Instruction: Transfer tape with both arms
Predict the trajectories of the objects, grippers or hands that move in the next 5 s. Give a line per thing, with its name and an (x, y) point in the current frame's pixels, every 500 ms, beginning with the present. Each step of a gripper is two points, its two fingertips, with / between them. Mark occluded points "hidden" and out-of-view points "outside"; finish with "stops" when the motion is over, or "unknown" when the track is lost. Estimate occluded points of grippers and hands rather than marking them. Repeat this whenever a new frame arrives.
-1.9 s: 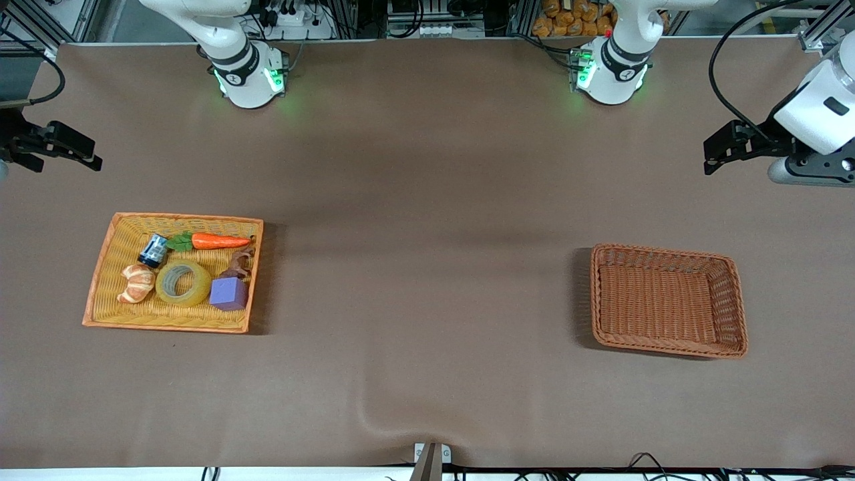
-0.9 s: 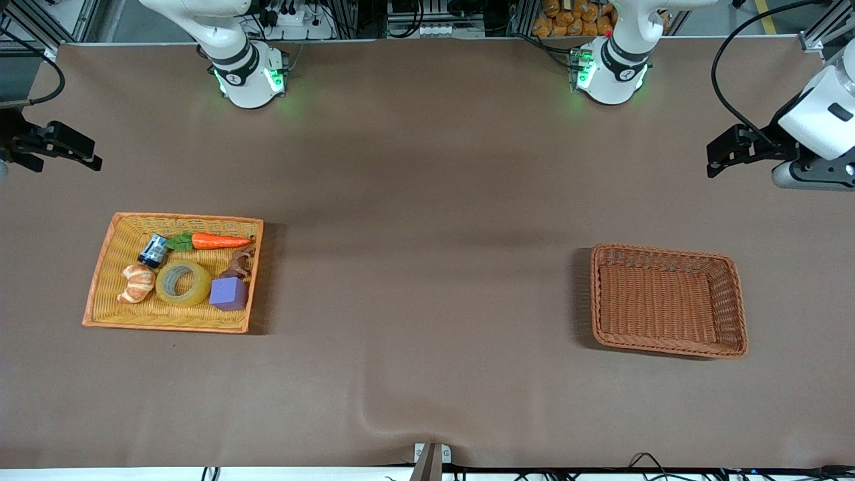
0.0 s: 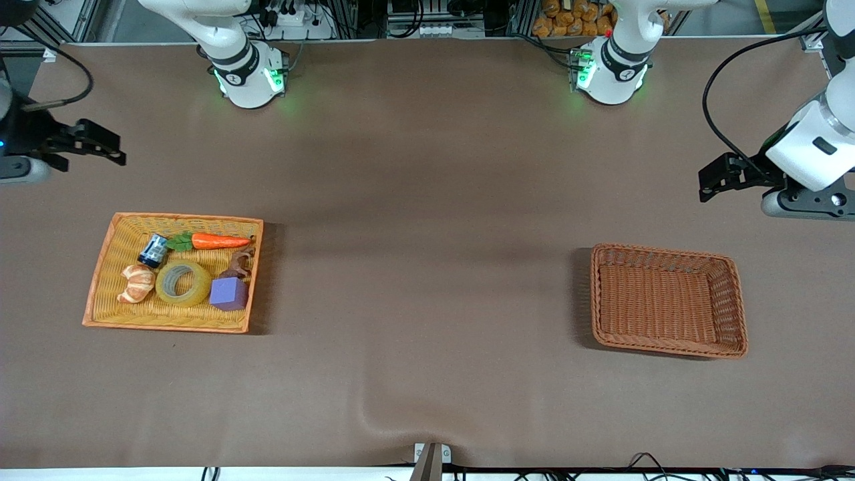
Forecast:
yellow tape roll: (183, 283) (183, 283) (183, 283) (183, 283) (183, 283) (183, 283) (183, 283) (183, 283) (181, 283) (173, 280) (231, 277)
robot's left gripper: (703, 198)/(761, 202) (702, 199)/(760, 203) (700, 202)/(757, 205) (698, 208)/(755, 211) (700, 209)/(757, 213) (721, 203)/(778, 204) (724, 187)/(782, 188) (723, 169)/(781, 170) (715, 172)/(771, 173) (695, 175)/(748, 173) (686, 196)/(738, 194)
robot's right gripper: (70, 166)/(123, 160) (95, 172)/(146, 162) (75, 183)/(125, 178) (79, 250)/(125, 249) (130, 299)/(169, 296) (139, 283)/(174, 281) (140, 286)/(175, 283) (142, 284)/(177, 281) (158, 283)/(170, 282) (127, 289)/(136, 288) (195, 275)/(204, 275)

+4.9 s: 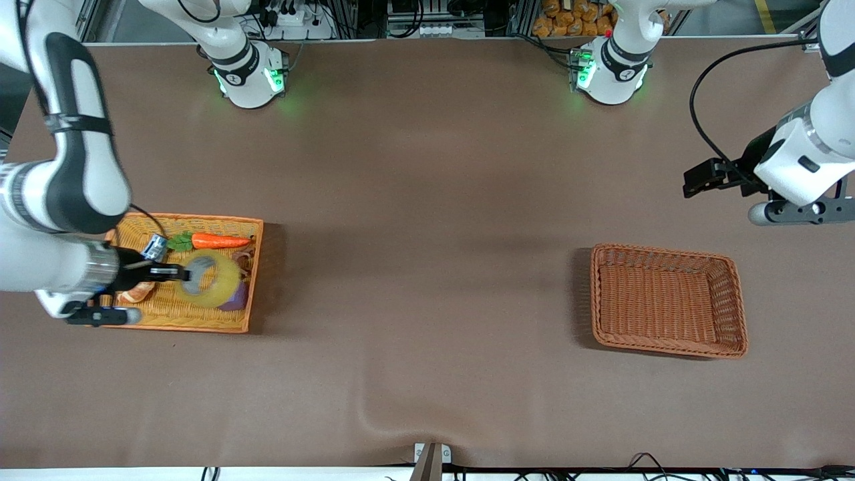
yellow tape roll: (210, 278) (330, 271) (368, 268) (405, 266) (405, 266) (405, 266) (405, 266) (405, 266) (405, 266) (423, 283) (513, 307)
robot's left gripper: (687, 193)/(740, 191) (678, 201)/(730, 200) (674, 207)/(725, 206) (664, 212)/(715, 211) (599, 227)/(646, 224) (497, 229)/(537, 221) (409, 243)/(444, 231) (404, 263)/(437, 251) (407, 261)/(429, 254) (423, 281)/(430, 278) (528, 299)/(538, 296)
robot's right gripper: (178, 276)/(186, 276) (312, 262)/(320, 264) (385, 243)/(406, 247) (301, 267)/(339, 268) (202, 275)/(239, 275) (149, 249)/(189, 245) (83, 184)/(135, 179) (63, 168)/(118, 161) (42, 158)/(100, 152) (50, 156)/(108, 153) (51, 157)/(108, 155)

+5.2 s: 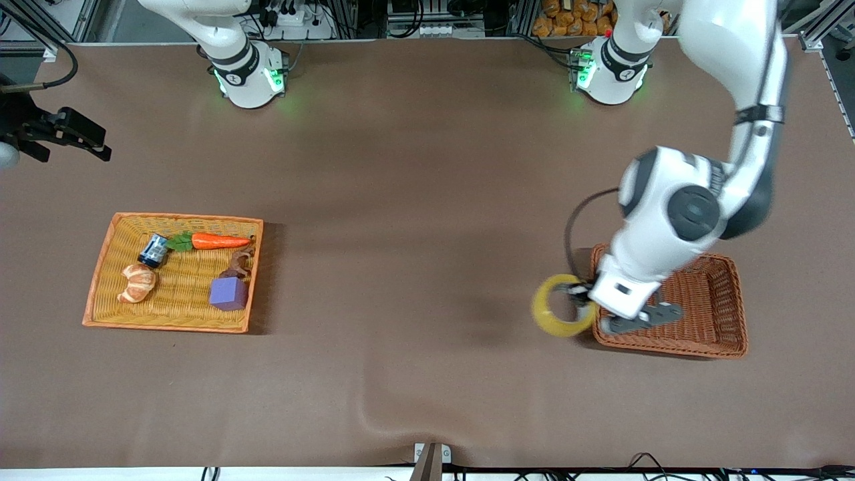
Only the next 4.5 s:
yellow tape roll: (564, 305) (645, 294) (654, 301) stops
robot's left gripper: (583, 302)/(593, 300) (661, 294)/(670, 294) (668, 302)/(681, 302) (679, 301)/(722, 306) (718, 241)/(773, 247) (734, 194)/(794, 201) (711, 178)/(771, 188) (702, 171)/(762, 180) (711, 175)/(772, 183) (726, 176)/(787, 182)

